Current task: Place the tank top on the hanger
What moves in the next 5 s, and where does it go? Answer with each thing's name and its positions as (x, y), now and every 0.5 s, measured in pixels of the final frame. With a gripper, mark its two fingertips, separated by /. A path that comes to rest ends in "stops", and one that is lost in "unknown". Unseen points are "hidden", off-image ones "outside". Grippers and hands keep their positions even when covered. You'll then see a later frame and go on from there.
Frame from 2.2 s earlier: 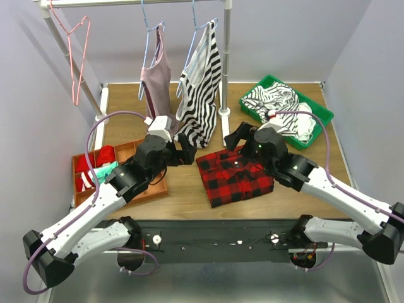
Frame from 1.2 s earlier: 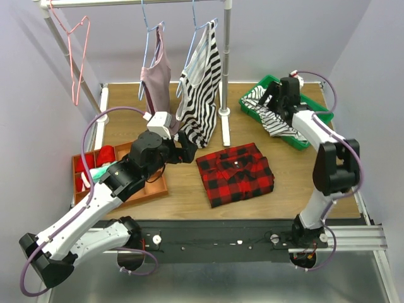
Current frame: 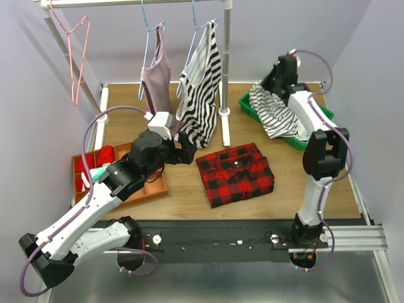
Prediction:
thin-striped white tank top: (275, 111) (261, 135) (242, 166) (234, 176) (234, 178) (232, 181) (232, 181) (232, 181) (232, 169) (234, 129) (234, 127)
robot's left gripper: (175, 144)/(196, 147) (173, 142)/(194, 144) (173, 139)/(194, 141) (183, 154)/(202, 156) (203, 178)/(211, 180) (201, 197)/(201, 197) (212, 172)/(222, 175) (216, 173)/(225, 175) (213, 162)/(213, 162) (181, 88)/(181, 88) (191, 75)/(191, 75)
robot's right gripper: (261, 83)/(261, 83) (289, 24)/(289, 24) (236, 114)/(236, 114) (219, 177)/(229, 174) (224, 159)/(237, 157) (226, 162)/(236, 160) (232, 157)/(232, 157) (237, 163)/(237, 163) (238, 143)/(238, 143) (274, 64)/(274, 64) (294, 49)/(294, 49)

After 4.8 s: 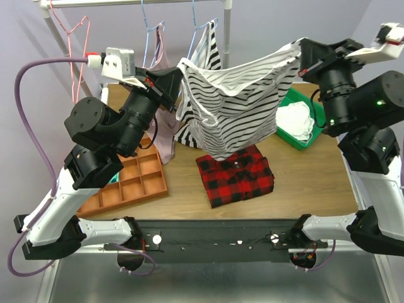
thin-striped white tank top: (235, 101) (232, 156) (229, 167) (226, 174) stops
pink wire hanger: (75, 52) (75, 52) (75, 52) (75, 52) (75, 52) (75, 52) (75, 52) (74, 50) (73, 48) (72, 46) (73, 66)
robot's left gripper: (182, 66)/(182, 66) (211, 131)/(211, 131) (206, 175)/(212, 177) (187, 130)/(201, 135) (100, 61)/(120, 53) (59, 72)/(74, 62) (55, 64)/(70, 57) (72, 74)/(82, 70) (80, 67)/(80, 67) (79, 65)/(79, 65) (86, 95)/(86, 95)
robot's right gripper: (305, 38)/(305, 38) (255, 122)/(255, 122) (248, 167)/(260, 168) (244, 148)/(258, 149) (230, 145)/(245, 144) (218, 154)/(232, 151) (218, 155)/(231, 152) (218, 157)/(232, 153) (219, 156)/(233, 152) stops

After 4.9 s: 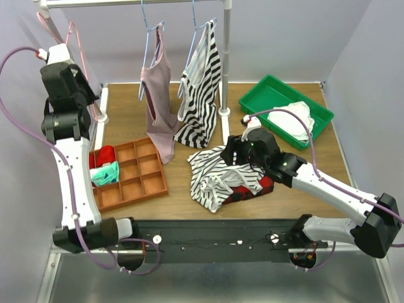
pink wire hanger: (74, 63) (70, 76) (157, 70) (197, 125) (198, 156) (200, 168) (205, 177) (214, 177) (229, 171) (240, 156) (247, 155)
robot's left gripper: (85, 88)/(85, 88) (87, 110)/(87, 110) (158, 88)/(158, 88) (189, 160)/(189, 160) (179, 175)/(179, 175) (179, 189)/(179, 189) (180, 195)/(180, 195) (188, 194)/(188, 194) (211, 184)/(211, 184) (223, 170)/(223, 170) (229, 173)/(229, 173)
robot's right gripper: (221, 154)/(236, 151) (222, 153)/(237, 150) (234, 146)/(249, 146) (244, 171)/(257, 172) (246, 178)/(257, 181) (252, 182)/(252, 182) (257, 165)/(257, 165) (258, 160)/(258, 160) (254, 154)/(254, 154) (254, 152)/(265, 154) (242, 145)/(254, 143)

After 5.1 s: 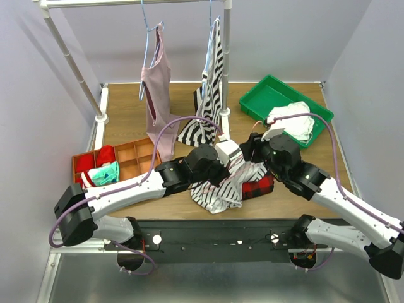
robot's left gripper: (230, 174)/(230, 174) (230, 178)/(232, 180) (220, 168)/(230, 179) (224, 208)/(233, 217) (235, 197)/(245, 201) (242, 201)/(246, 203) (241, 203)/(247, 206) (239, 202)/(245, 205) (233, 203)/(233, 203) (213, 193)/(213, 193) (201, 173)/(201, 173)
robot's right gripper: (241, 144)/(252, 142) (251, 143)/(251, 143) (254, 144)/(254, 144) (255, 145)/(255, 145) (256, 145)/(256, 145) stops

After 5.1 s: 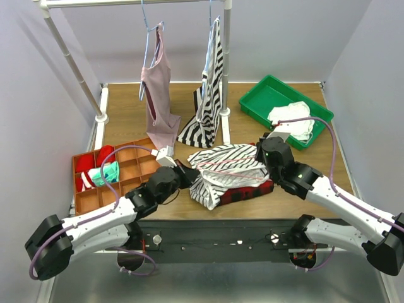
thin-striped white tank top: (226, 172) (225, 171) (226, 169) (229, 166) (232, 158) (236, 128) (234, 150) (232, 165) (232, 165) (230, 167) (228, 169)
pink wire hanger: (247, 162) (247, 161) (245, 154) (242, 143) (241, 120) (246, 84) (241, 115) (234, 131) (234, 131) (225, 135) (211, 140)
robot's left gripper: (199, 171)/(199, 171) (190, 166)/(190, 166) (196, 164)/(196, 164) (202, 146)/(202, 146) (194, 124)/(208, 128) (167, 87)/(185, 100) (185, 116)/(197, 129) (204, 143)/(213, 156) (212, 154)/(216, 160) (208, 161)/(208, 161) (195, 172)/(195, 172)
robot's right gripper: (259, 143)/(259, 143) (260, 143)/(260, 143) (260, 139)/(260, 139) (256, 123)/(256, 123) (246, 97)/(246, 97) (274, 28)/(274, 28) (238, 88)/(238, 88) (231, 103)/(231, 103) (230, 104)/(230, 104) (217, 114)/(236, 104) (222, 127)/(242, 115)

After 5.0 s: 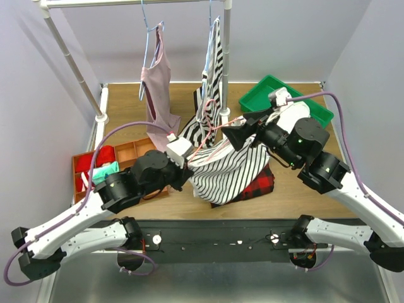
thin-striped white tank top: (229, 169) (194, 131) (136, 123) (108, 129) (98, 128) (120, 128) (130, 128) (127, 126) (115, 101) (122, 98) (125, 103)
pink wire hanger: (211, 140) (158, 101) (79, 98) (55, 105) (41, 100) (94, 94) (115, 93) (106, 83) (88, 45) (102, 44) (108, 56)
robot's left gripper: (193, 172)/(193, 172) (147, 151)/(147, 151) (88, 155)/(88, 155) (66, 163)/(66, 163) (63, 150)/(63, 150) (105, 138)/(105, 138) (118, 138)/(118, 138) (107, 119)/(107, 119) (95, 78)/(95, 78) (104, 75)/(104, 75) (108, 82)/(108, 82)
robot's right gripper: (223, 127)/(242, 114) (226, 118)/(248, 110) (227, 112)/(250, 106) (225, 112)/(248, 106) (224, 113)/(247, 107) (225, 113)/(248, 107) (226, 114)/(249, 107) (224, 112)/(247, 105) (222, 113)/(244, 106) (222, 114)/(243, 107) (219, 118)/(241, 110)

